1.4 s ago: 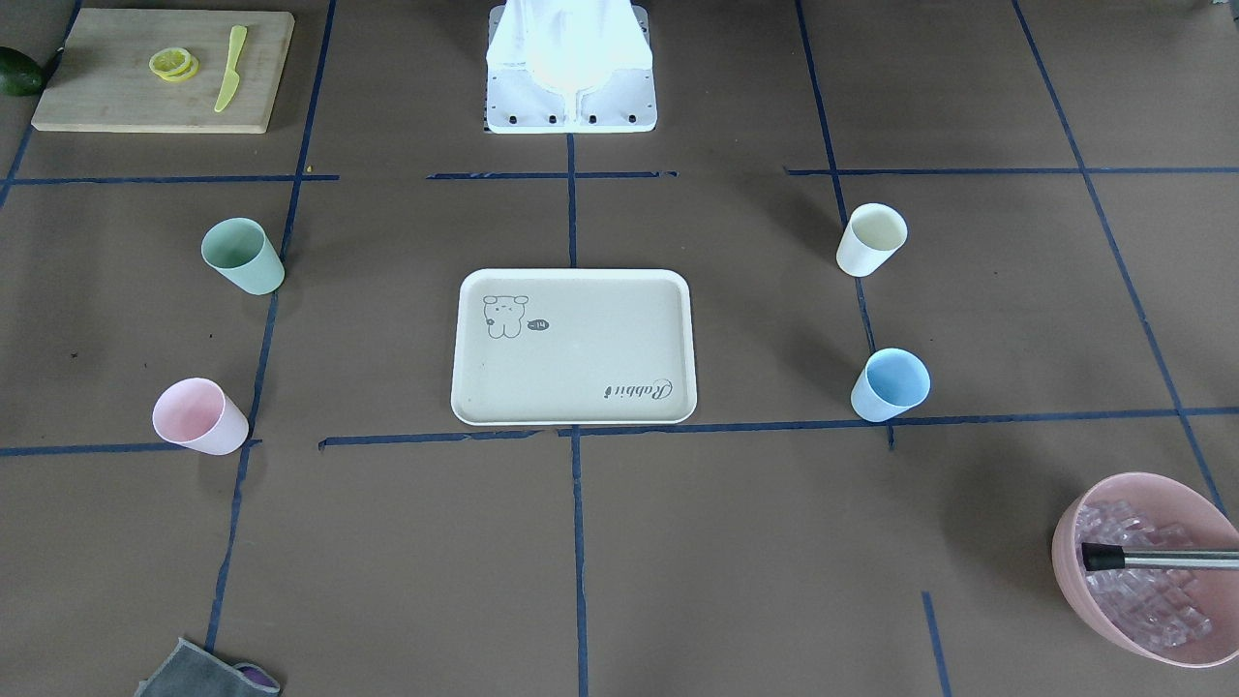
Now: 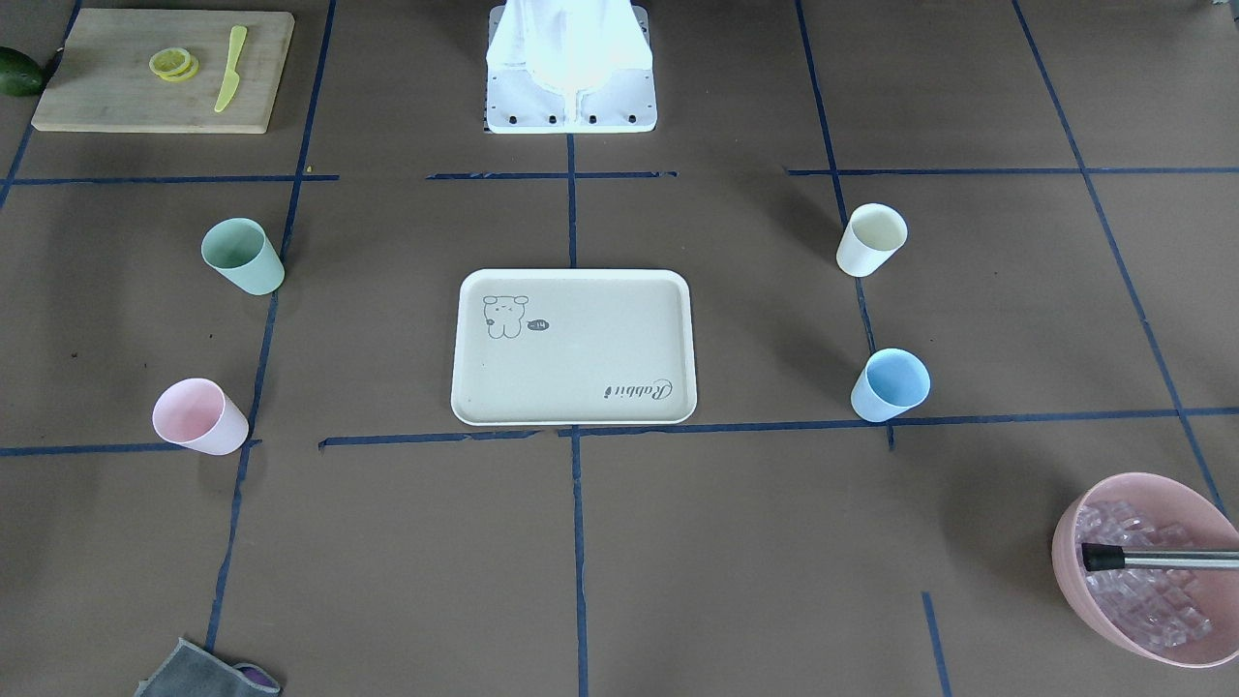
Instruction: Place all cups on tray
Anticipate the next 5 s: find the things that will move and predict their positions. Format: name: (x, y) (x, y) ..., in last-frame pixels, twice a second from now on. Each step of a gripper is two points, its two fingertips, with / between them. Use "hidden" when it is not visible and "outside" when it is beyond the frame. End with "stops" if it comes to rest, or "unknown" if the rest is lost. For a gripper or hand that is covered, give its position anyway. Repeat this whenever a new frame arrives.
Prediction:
pink cup: (201, 416) (201, 416) (201, 416) (201, 416) (201, 416) (275, 402) (345, 389) (401, 382) (457, 374) (476, 372) (476, 372)
robot's left gripper: outside outside outside outside outside outside outside outside outside outside outside/(1169, 248)
robot's right gripper: outside (51, 388)/outside (169, 428)/(86, 450) (188, 426)/(110, 446) (186, 419)/(120, 436) (201, 418)/(193, 420) (349, 390)/(346, 390) (446, 371)/(443, 371) (453, 370)/(450, 370) (459, 378)/(418, 374) (334, 403)/(255, 408)

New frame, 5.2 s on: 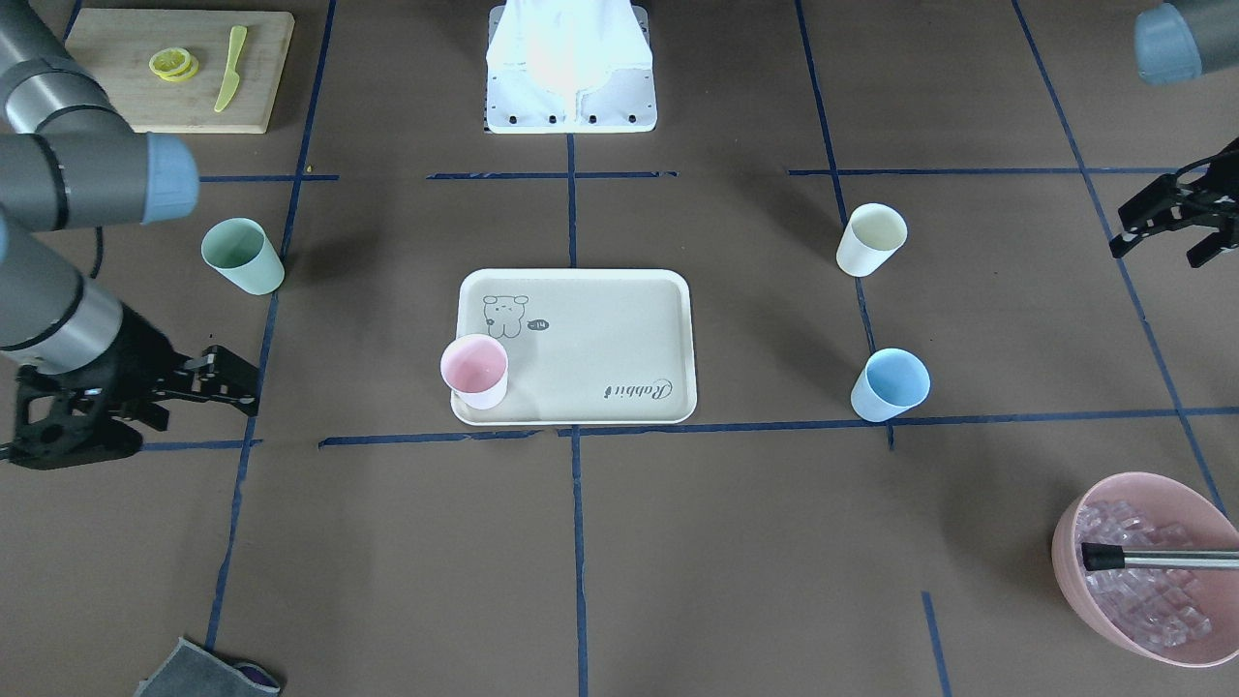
cream cup: (871, 238) (871, 238) (871, 238) (870, 238) (859, 238) (848, 238) (791, 254) (724, 273) (658, 291) stops
robot's left gripper: (1190, 262)/(1118, 253) (1038, 255)/(974, 254) (951, 240)/(891, 246) (922, 228)/(864, 233) (903, 233)/(880, 236) (878, 232)/(876, 232) (762, 232)/(760, 232) (678, 250)/(676, 251) (673, 276)/(671, 277) (699, 256)/(671, 266) (827, 218)/(760, 230)
robot's right gripper: (260, 408)/(177, 421) (81, 385)/outside (59, 374)/outside (59, 374)/outside (61, 375)/outside (62, 375)/outside (62, 375)/outside (63, 374)/outside (60, 372)/outside (59, 364)/outside (76, 293)/outside

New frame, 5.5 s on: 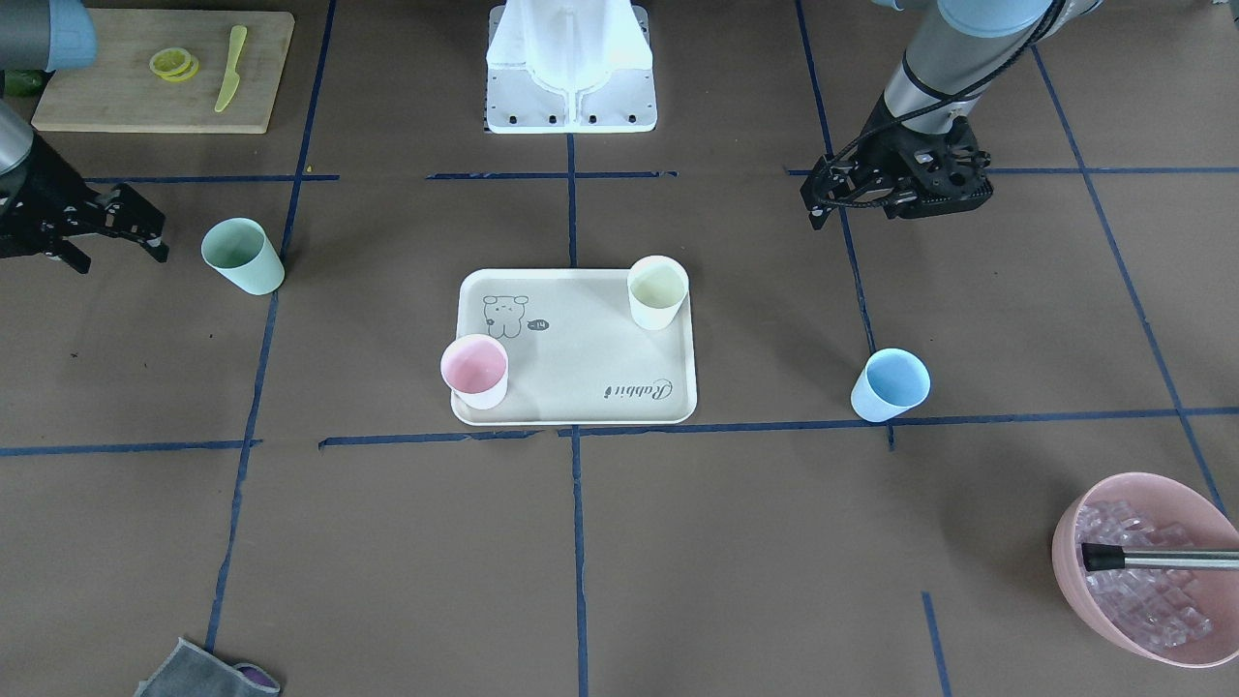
green cup: (244, 256) (244, 256) (256, 256) (301, 257) (419, 254) (451, 268) (480, 282) (490, 287) stops
robot's left gripper: (884, 215)/(816, 224) (886, 215)/(818, 224) (885, 216)/(817, 225) (885, 217)/(817, 227) (884, 219)/(816, 229) (883, 218)/(816, 228) (883, 219)/(816, 228) (885, 221)/(818, 230) (930, 252)/(859, 260) (956, 324)/(890, 334) (947, 360)/(898, 374)
robot's right gripper: (165, 257)/(93, 267) (223, 248)/(155, 257) (228, 251)/(199, 255) (266, 262)/(264, 262) (395, 257)/(393, 257) (470, 276)/(468, 276) (474, 284)/(467, 282) (478, 296)/(417, 288) (367, 325)/(289, 326) (277, 329)/(196, 341) (269, 330)/(189, 342)

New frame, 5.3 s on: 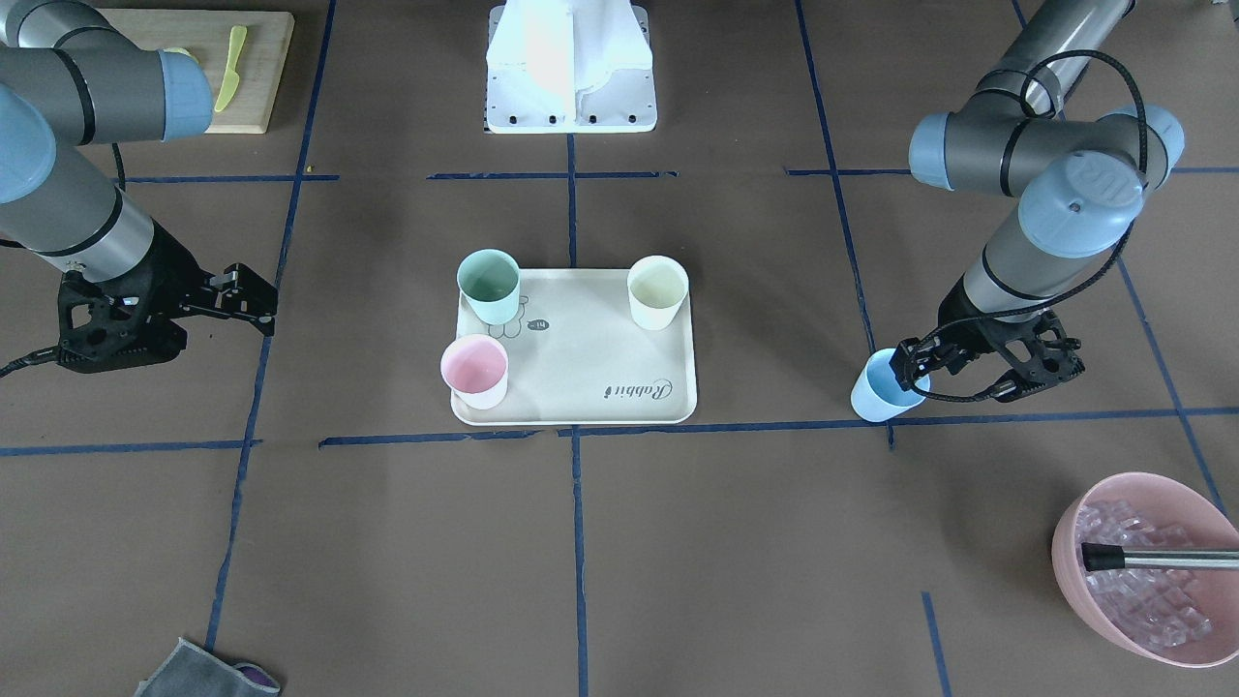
blue cup: (889, 383) (881, 387) (845, 387) (735, 378) (677, 372) (663, 368) stops
robot's left gripper: (947, 371)/(902, 386) (924, 382)/(911, 386) (884, 385)/(882, 386) (753, 366)/(751, 367) (690, 362)/(688, 363) (706, 352)/(674, 367) (850, 322)/(782, 339) (1099, 323)/(1019, 315) outside/(1216, 280) outside outside
robot's right gripper: (268, 330)/(188, 342) (268, 330)/(187, 342) (267, 330)/(186, 342) (264, 330)/(183, 341) (262, 328)/(182, 339) (263, 328)/(182, 339) (235, 321)/(154, 335) (81, 309)/outside outside outside outside

